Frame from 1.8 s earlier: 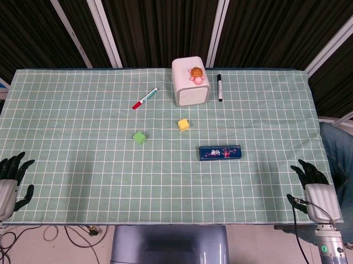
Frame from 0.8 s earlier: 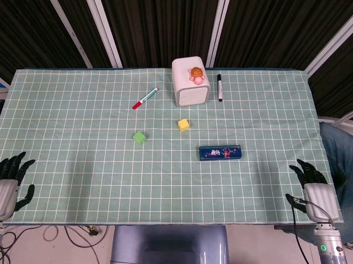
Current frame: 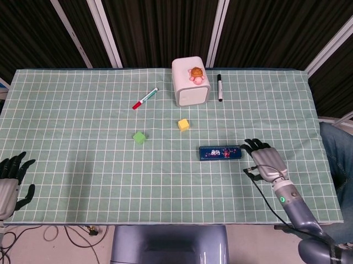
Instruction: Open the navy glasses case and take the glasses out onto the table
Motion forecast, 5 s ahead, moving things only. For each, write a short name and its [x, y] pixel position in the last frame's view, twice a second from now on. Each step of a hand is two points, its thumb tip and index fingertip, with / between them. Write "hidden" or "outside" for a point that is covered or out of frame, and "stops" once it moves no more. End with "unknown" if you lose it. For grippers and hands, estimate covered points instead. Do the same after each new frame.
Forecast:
right robot hand: [244, 170]/[241, 146] [215, 169]/[206, 144] [210, 165]/[202, 141] [210, 162]/[203, 140] [208, 162]/[201, 141] [206, 162]/[199, 142] [205, 162]/[198, 143] stops

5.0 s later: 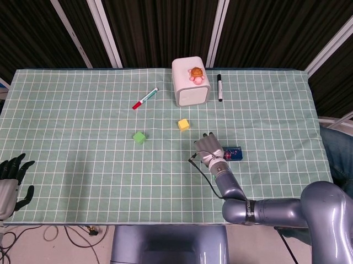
navy glasses case: [222, 155] [222, 154] [223, 153] [225, 152] [225, 150] [224, 146] stops
right robot hand: [206, 162]/[196, 145] [206, 161]/[196, 144] [207, 158]/[197, 141] [208, 157]/[198, 140] [208, 150]/[200, 132] [214, 145]/[209, 120] [224, 149]/[218, 121] [236, 160]/[227, 132] [242, 169]/[235, 140] [241, 170]/[236, 141] [241, 167]/[238, 139]

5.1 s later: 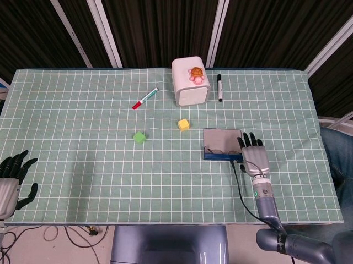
navy glasses case: [223, 145] [222, 144] [219, 141] [217, 139] [214, 138] [210, 137] [204, 137] [200, 137] stops
wire-framed glasses: [225, 153] [225, 152] [223, 148] [222, 146] [221, 143] [219, 141] [214, 138] [210, 138] stops
right robot hand: [241, 166]/[238, 137] [243, 158]/[243, 132] [241, 151]/[244, 125] [240, 144]/[243, 117] [239, 138]/[241, 112] [233, 134]/[236, 108] [226, 131]/[230, 106] [222, 130]/[225, 105] [226, 128]/[227, 102] [226, 148]/[217, 124] [229, 162]/[218, 139]

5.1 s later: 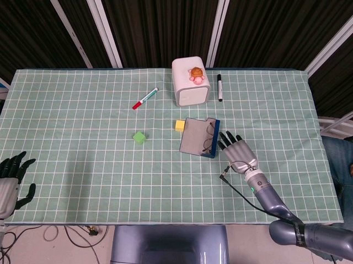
navy glasses case: [199, 137] [199, 137] [200, 137] [201, 138] [204, 140] [207, 142] [210, 143] [212, 143] [215, 143] [217, 142] [219, 140]
wire-framed glasses: [209, 137] [209, 137] [209, 137] [210, 137] [212, 137] [214, 137] [216, 137] [218, 136] [218, 135] [219, 133] [220, 131]
right robot hand: [230, 164]/[218, 142] [220, 168]/[206, 148] [222, 171]/[209, 151] [226, 172]/[213, 152] [231, 172]/[219, 151] [235, 171]/[224, 150] [239, 168]/[229, 146] [242, 165]/[232, 143] [243, 162]/[234, 140] [244, 157]/[236, 137] [242, 153]/[235, 133]

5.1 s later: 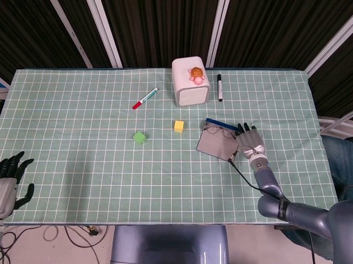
right robot hand: [242, 152]/[235, 133] [239, 149]/[233, 128] [239, 146]/[233, 125] [239, 146]/[232, 123] [237, 147]/[229, 120] [229, 136]/[223, 112] [221, 130]/[216, 111] [219, 129]/[215, 112] [219, 127]/[215, 112] [220, 127]/[216, 113] [221, 126]/[217, 114]

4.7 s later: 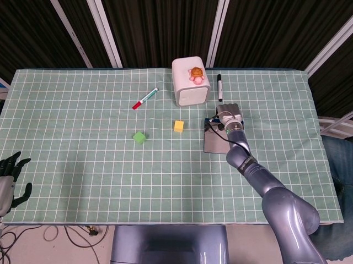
navy glasses case: [223, 136] [223, 137] [223, 136] [222, 134] [220, 131] [216, 134] [208, 136] [200, 136] [197, 134] [200, 126] [219, 119]
wire-framed glasses: [221, 128] [221, 128] [221, 127] [220, 125] [218, 123] [213, 125] [206, 128] [198, 133] [198, 151] [199, 159] [199, 159]
right robot hand: [221, 127]/[217, 114] [221, 126]/[217, 114] [222, 125]/[218, 113] [221, 123]/[217, 110] [220, 121]/[215, 108] [216, 124]/[210, 110] [207, 127]/[201, 113] [197, 128]/[191, 113] [195, 126]/[188, 111] [200, 118]/[193, 103] [220, 111]/[214, 95]

